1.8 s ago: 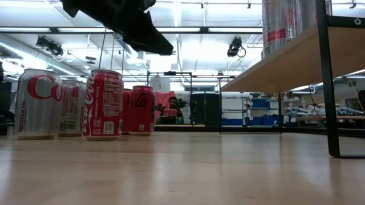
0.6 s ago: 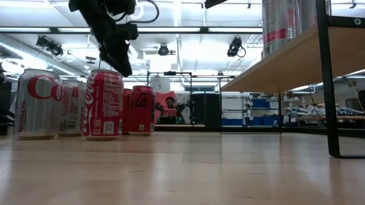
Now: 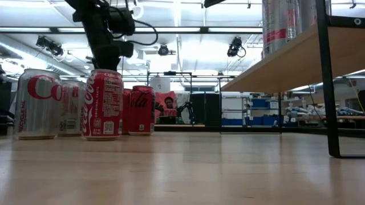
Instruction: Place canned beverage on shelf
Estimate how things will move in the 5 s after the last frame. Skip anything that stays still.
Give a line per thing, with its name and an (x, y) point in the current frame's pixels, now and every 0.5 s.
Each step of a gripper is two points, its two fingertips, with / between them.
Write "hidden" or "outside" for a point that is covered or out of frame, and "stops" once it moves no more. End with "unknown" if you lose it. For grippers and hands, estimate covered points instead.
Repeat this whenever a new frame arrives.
red soda can: (129, 112) (129, 112) (136, 111) (151, 105) (173, 82) (196, 41) (205, 34) (229, 28) (245, 28) (252, 36) (260, 42)
red Coke Zero can with black lettering: (141, 110) (141, 110) (144, 110) (149, 110) stops
robot's left gripper: (116, 92)/(117, 89) (126, 105)/(126, 104) (134, 104)/(134, 103) (153, 95)/(151, 94) (164, 83)/(164, 81) (189, 39)/(189, 31) (197, 32)/(199, 22) (221, 27)/(224, 14) (237, 27)/(242, 14) (249, 32)/(254, 20) (249, 40)/(254, 31)
robot's right gripper: (206, 3)/(206, 7) (206, 3)/(206, 7) (206, 3)/(205, 7) (210, 8)/(209, 14) (213, 10)/(213, 15) (220, 1)/(221, 7) outside outside outside stops

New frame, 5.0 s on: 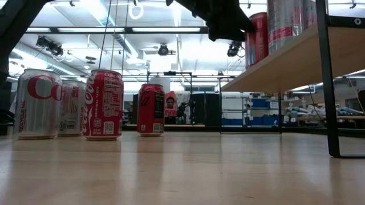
red soda can: (260, 42) (263, 40) (267, 40) stops
robot's left gripper: (249, 40)/(254, 31) (249, 40)/(254, 31) (253, 36)/(256, 26) (248, 40)/(251, 31) (210, 44)/(211, 39) (188, 61)/(189, 57) (159, 74)/(161, 71) (149, 80)/(151, 76) (152, 89)/(158, 84) (151, 84)/(155, 80) (155, 78)/(147, 75)

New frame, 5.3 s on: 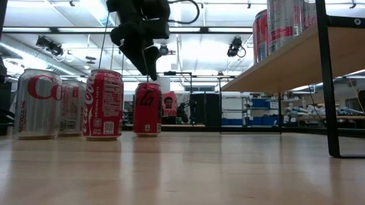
red Coke Zero can with black lettering: (148, 110) (148, 110) (149, 110) (149, 110) (150, 110) (156, 109) (164, 109) (167, 109) (171, 110) (173, 111) (173, 111)
robot's left gripper: (156, 81)/(146, 76) (156, 89)/(146, 87) (149, 91)/(151, 87) (150, 91)/(152, 87) (151, 90)/(156, 86) (155, 89)/(164, 84) (161, 87)/(170, 81) (159, 87)/(168, 83) (155, 90)/(160, 90) (154, 86)/(159, 94) (159, 94)/(168, 93)

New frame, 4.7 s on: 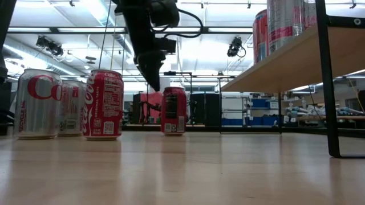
red Coke Zero can with black lettering: (173, 111) (173, 111) (175, 112) (176, 112) (177, 113) (178, 113) (183, 113) (186, 113) (190, 88) (198, 59) (205, 42)
robot's left gripper: (154, 88)/(158, 92) (163, 88)/(174, 90) (160, 96)/(169, 102) (153, 96)/(159, 104) (162, 100)/(172, 101) (171, 100)/(182, 100) (178, 105)/(190, 106) (183, 103)/(192, 105) (186, 82)/(193, 80) (194, 51)/(198, 47) (199, 38)/(202, 35)

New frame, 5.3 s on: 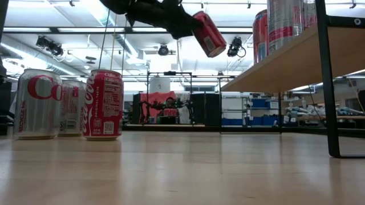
red Coke Zero can with black lettering: (209, 34) (216, 41) (225, 54) (229, 62) stops
robot's left gripper: (203, 31)/(203, 24) (211, 37)/(211, 31) (222, 50)/(224, 44) (225, 57)/(227, 53) (225, 58)/(227, 54) (225, 58)/(227, 54) (225, 59)/(227, 55) (224, 59)/(227, 56) (224, 59)/(227, 56) (225, 59)/(227, 57) (225, 60)/(229, 60)
robot's right gripper: outside outside outside outside outside (226, 14)/(234, 14) (223, 35)/(230, 37) (227, 43)/(234, 44) (229, 44)/(236, 45) (229, 44)/(236, 45) (231, 46)/(238, 46)

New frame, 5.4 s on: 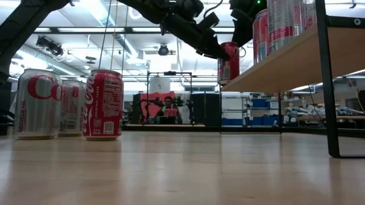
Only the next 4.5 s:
red Coke Zero can with black lettering: (229, 64) (230, 64) (231, 64) (232, 64) (232, 64) (233, 64) (234, 64) (239, 64) (241, 64) (244, 64)
robot's left gripper: (228, 57)/(231, 56) (228, 55)/(232, 55) (229, 52)/(234, 51) (232, 46)/(237, 45) (219, 45)/(222, 42) (215, 56)/(216, 51) (222, 63)/(224, 61) (228, 62)/(230, 60) (233, 65)/(237, 63) (228, 64)/(231, 62)
robot's right gripper: (233, 46)/(240, 46) (236, 44)/(243, 45) (237, 45)/(244, 45) (238, 46)/(246, 45) (239, 46)/(246, 46) (238, 46)/(246, 45) (238, 45)/(245, 45) (236, 42)/(243, 42) (236, 44)/(243, 45) (234, 36)/(241, 37)

